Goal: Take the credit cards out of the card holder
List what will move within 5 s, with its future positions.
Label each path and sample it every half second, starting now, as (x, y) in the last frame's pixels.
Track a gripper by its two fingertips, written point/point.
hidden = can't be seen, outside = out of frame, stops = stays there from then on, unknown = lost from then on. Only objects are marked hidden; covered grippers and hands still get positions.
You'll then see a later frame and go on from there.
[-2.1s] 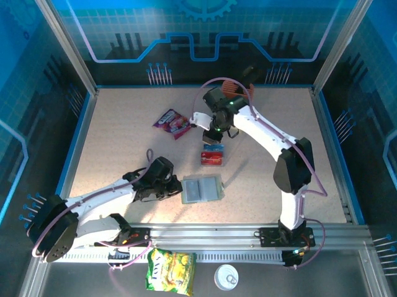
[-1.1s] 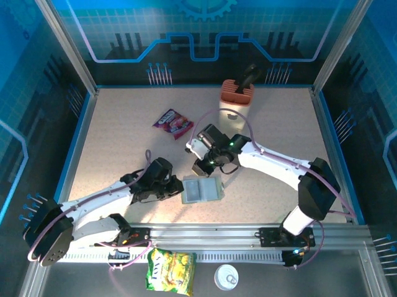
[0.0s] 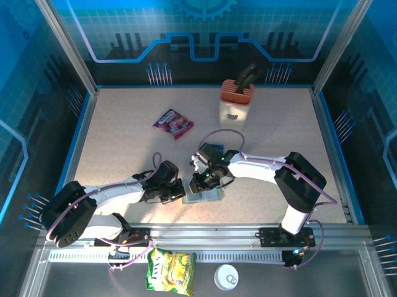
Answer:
robot's left gripper: (183, 195)/(183, 195) (183, 195)/(183, 195) (183, 195)/(183, 195) (181, 194)/(181, 194) (187, 189)/(188, 189) (189, 191)/(193, 189) (193, 190)/(196, 188) (195, 188)/(197, 187) (203, 182)/(205, 181) (215, 184)/(220, 182) (205, 180)/(209, 178)
robot's right gripper: (193, 191)/(196, 191) (191, 192)/(195, 192) (195, 193)/(199, 193) (198, 193)/(202, 192) (198, 193)/(202, 192) (199, 192)/(202, 192) (199, 192)/(202, 192) (200, 190)/(204, 191) (214, 179)/(218, 179) (222, 176)/(226, 177) (219, 180)/(223, 180)

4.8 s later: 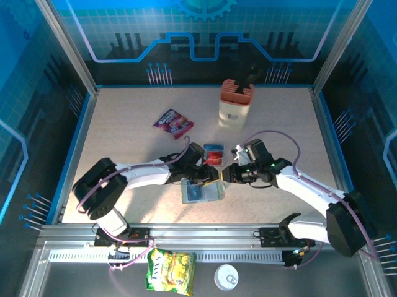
robot's left gripper: (213, 181)/(218, 179) (194, 185)/(196, 184) (187, 189)/(188, 189) (185, 192)/(185, 192) (184, 192)/(184, 192) (184, 192)/(184, 192) (183, 192)/(183, 192) (188, 190)/(188, 190) stops
robot's right gripper: (222, 177)/(226, 178) (210, 183)/(214, 183) (202, 187)/(205, 187) (199, 190)/(202, 190) (196, 189)/(200, 189) (197, 190)/(201, 190) (199, 188)/(203, 188) (199, 187)/(203, 187) (197, 188)/(202, 188) (198, 189)/(203, 189) (202, 189)/(206, 189)

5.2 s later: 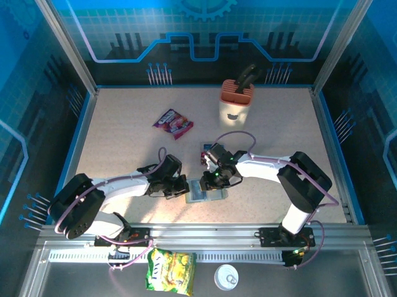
robot's left gripper: (187, 191)/(187, 191) (193, 185)/(193, 185) (193, 186)/(193, 186) (190, 187)/(190, 187) (190, 189)/(190, 189) (191, 189)/(191, 189) (190, 188)/(190, 188) (190, 188)/(190, 188) (190, 188)/(190, 188) (190, 187)/(190, 187) (192, 190)/(192, 190)

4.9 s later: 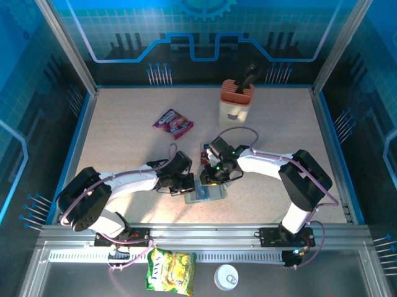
robot's right gripper: (203, 184)/(208, 184) (203, 185)/(208, 185) (204, 188)/(208, 188) (202, 188)/(207, 188) (205, 188)/(209, 188) (203, 186)/(207, 187) (199, 188)/(204, 189) (197, 188)/(202, 189) (196, 188)/(201, 188) (195, 187)/(199, 188) (199, 183)/(203, 184)

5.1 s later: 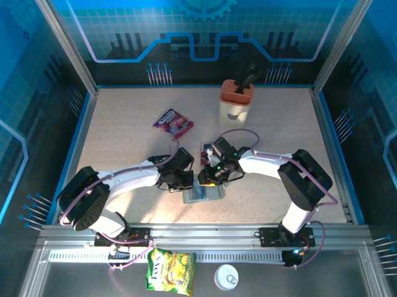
blue credit card: (199, 189) (199, 189) (199, 189) (199, 188) (200, 188) (205, 184) (215, 173) (219, 156) (219, 147) (216, 144) (215, 145)
robot's left gripper: (190, 187)/(190, 187) (191, 189)/(191, 189) (190, 190)/(190, 190) (190, 190)/(190, 190) (190, 190)/(190, 190) (190, 190)/(190, 190) (188, 190)/(188, 190) (188, 187)/(188, 187) (186, 182)/(187, 182) (181, 183)/(184, 183) (180, 184)/(183, 183)
robot's right gripper: (200, 184)/(204, 185) (202, 186)/(207, 187) (201, 188)/(205, 189) (201, 188)/(205, 188) (202, 188)/(203, 188) (210, 184)/(210, 184) (218, 171)/(218, 171) (223, 152)/(223, 152) (221, 140)/(221, 140) (217, 137)/(217, 137) (217, 142)/(217, 140)

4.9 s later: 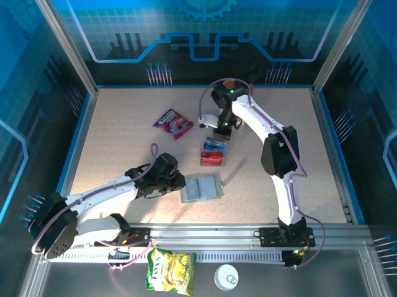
robot's left gripper: (180, 183)/(183, 183) (179, 183)/(182, 182) (182, 185)/(182, 185) (183, 187)/(183, 187) (181, 190)/(181, 190) (181, 191)/(181, 191) (181, 191)/(181, 191) (181, 191)/(181, 191) (180, 191)/(180, 191) (180, 188)/(180, 188) (185, 188)/(189, 186)
robot's right gripper: (217, 142)/(217, 141) (217, 142)/(217, 140) (210, 155)/(211, 155) (199, 173)/(200, 173) (195, 181)/(196, 181) (192, 189)/(196, 189) (193, 189)/(196, 189) (191, 189)/(194, 189) (194, 189)/(197, 189) stops

